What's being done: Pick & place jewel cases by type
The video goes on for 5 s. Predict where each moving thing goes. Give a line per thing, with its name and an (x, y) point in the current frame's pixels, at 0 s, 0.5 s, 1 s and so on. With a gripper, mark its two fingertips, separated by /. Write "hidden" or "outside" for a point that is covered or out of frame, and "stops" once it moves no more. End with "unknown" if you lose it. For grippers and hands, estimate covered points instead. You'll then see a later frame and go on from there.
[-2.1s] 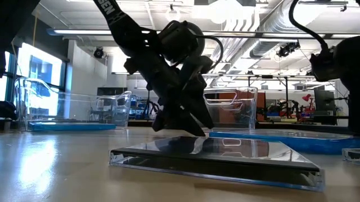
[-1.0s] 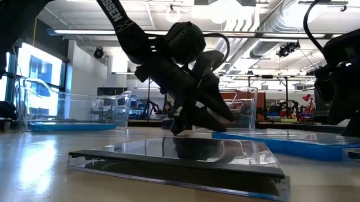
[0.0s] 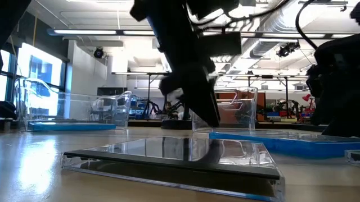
blue translucent disc case: (292, 143) (305, 141) (306, 134) (299, 121) (288, 105) (268, 72) (192, 33) (147, 37) (102, 42) (97, 60) (101, 80)
clear plastic bin: (73, 108) (73, 108) (73, 108) (73, 108) (73, 108) (73, 108) (73, 108) (73, 108) (73, 108) (78, 108) (85, 108)
blue translucent disc case: (72, 126) (72, 126) (72, 126) (72, 126) (72, 126) (72, 126) (72, 126) (72, 126) (72, 126) (77, 126) (83, 127)
robot's left gripper: (217, 106)/(216, 110) (222, 117)/(221, 123) (233, 109)/(234, 116) (223, 105)/(223, 113) (199, 54)/(198, 62) outside/(170, 0) outside outside stops
robot's right gripper: (315, 136)/(323, 150) (309, 137)/(318, 151) (299, 126)/(305, 141) (290, 113)/(290, 122) (272, 77)/(272, 85) (259, 52)/(258, 54) (193, 14)/(193, 16) (117, 25)/(117, 27) (95, 23)/(96, 23) (92, 50)/(93, 50) (102, 74)/(103, 73)

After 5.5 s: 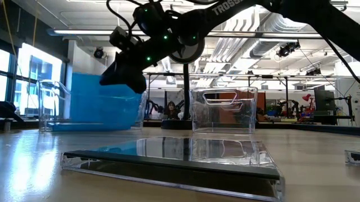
blue translucent disc case: (105, 101) (101, 108) (97, 115) (93, 122) stops
blue translucent disc case: hidden hidden hidden hidden hidden hidden hidden hidden (319, 141) (305, 140) (305, 140)
clear jewel case with black tray: (355, 157) (355, 157) (355, 157) (355, 157) (355, 157) (355, 157) (355, 157) (353, 161) (350, 166) stops
robot's left gripper: outside outside outside outside outside outside (118, 1)/outside (119, 1)/(120, 0) outside (143, 12)/(143, 10) (202, 78)/(202, 78)
robot's right gripper: (102, 79)/(103, 75) (91, 70)/(93, 62) (125, 28)/(124, 18) outside outside outside outside outside (246, 121)/(246, 121) (280, 97)/(280, 97) (316, 98)/(314, 99)

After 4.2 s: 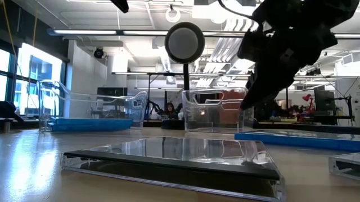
blue translucent disc case: (305, 140) (305, 140) (305, 140) (305, 140) (305, 140) (303, 140) (300, 140) (299, 141) (299, 141) (297, 141) (294, 141)
robot's left gripper: (126, 1)/outside (167, 39)/(168, 39) (215, 74)/(215, 75) (266, 76)/(268, 85) (275, 91)/(290, 93) (280, 99)/(290, 110) (275, 105)/(282, 115) (288, 82)/(294, 95) (281, 108)/(287, 123) (275, 96)/(280, 111) (290, 84)/(295, 96)
robot's right gripper: (241, 105)/(241, 105) (312, 98)/(312, 98) (317, 99)/(314, 103) (305, 98)/(304, 104) (313, 104)/(311, 108) (317, 127)/(316, 133) (317, 132)/(316, 138) (315, 132)/(314, 138) (313, 131)/(313, 137) (305, 106)/(303, 117) (310, 124)/(310, 132)

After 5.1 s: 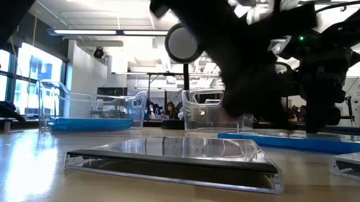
blue translucent disc case: (294, 141) (295, 141) (297, 141) (299, 140) (307, 130) (308, 115) (309, 110) (308, 110) (309, 108) (300, 106) (294, 115)
robot's left gripper: (290, 94)/(297, 106) (284, 109)/(289, 123) (288, 107)/(293, 121) (285, 109)/(290, 123) (284, 87)/(288, 101) (292, 62)/(296, 76) (307, 63)/(307, 65) (299, 67)/(300, 67) (288, 66)/(288, 68) (304, 33)/(305, 37) (272, 53)/(274, 57)
robot's right gripper: (307, 127)/(308, 134) (309, 129)/(309, 135) (312, 127)/(311, 134) (319, 125)/(318, 133) (322, 127)/(321, 135) (322, 126)/(321, 134) (320, 123)/(318, 131) (314, 118)/(312, 127) (313, 107)/(310, 118) (312, 86)/(309, 100) (303, 96)/(298, 107)

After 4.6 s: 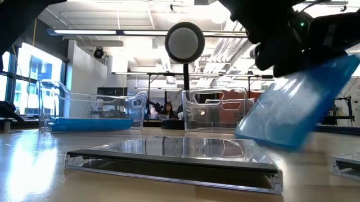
blue translucent disc case: (298, 105) (292, 117) (287, 129) (281, 141) (281, 141) (281, 141) (281, 141) (278, 141) (279, 141) (277, 141) (261, 139)
clear jewel case with black tray: (178, 161) (173, 161) (168, 161) (164, 162) stops
robot's left gripper: (301, 39)/(303, 43) (260, 73)/(261, 76) (209, 98)/(208, 102) (160, 79)/(158, 83) (140, 73)/(140, 74) (187, 95)/(189, 92) (197, 96)/(203, 91) (203, 109)/(210, 103) (207, 123)/(216, 117) (209, 125)/(217, 118) (210, 126)/(219, 116)
robot's right gripper: (311, 84)/(307, 98) (303, 98)/(298, 110) (320, 114)/(308, 120) (316, 96)/(306, 100) outside/(343, 130) (349, 129)/(331, 126) (319, 114)/(303, 113) (321, 138)/(303, 133) (338, 127)/(314, 122) (347, 151)/(321, 141) (318, 134)/(302, 123)

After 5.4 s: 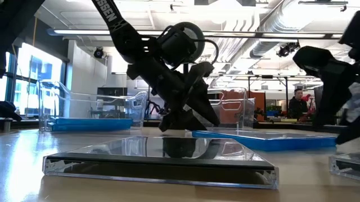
blue translucent disc case: (264, 140) (254, 137) (247, 135) (242, 121) (239, 109) (233, 84) (204, 54) (161, 50) (116, 41) (90, 53) (92, 80)
clear jewel case with black tray: (350, 166) (350, 167) (349, 168) (346, 169) stops
robot's left gripper: (208, 126)/(218, 115) (208, 126)/(218, 114) (206, 119)/(215, 106) (224, 93)/(230, 73) (223, 87)/(224, 83) (213, 55)/(213, 51) (184, 42)/(185, 39) (147, 28)/(148, 25) (108, 24)/(109, 23) (79, 40)/(78, 40) (84, 64)/(82, 65)
robot's right gripper: (334, 141)/(313, 129) (300, 148)/(285, 135) (297, 147)/(284, 135) (290, 142)/(279, 130) (292, 140)/(281, 128) (284, 65)/(275, 57) (277, 0)/outside outside outside (255, 8)/(253, 7) (254, 8)/(252, 7)

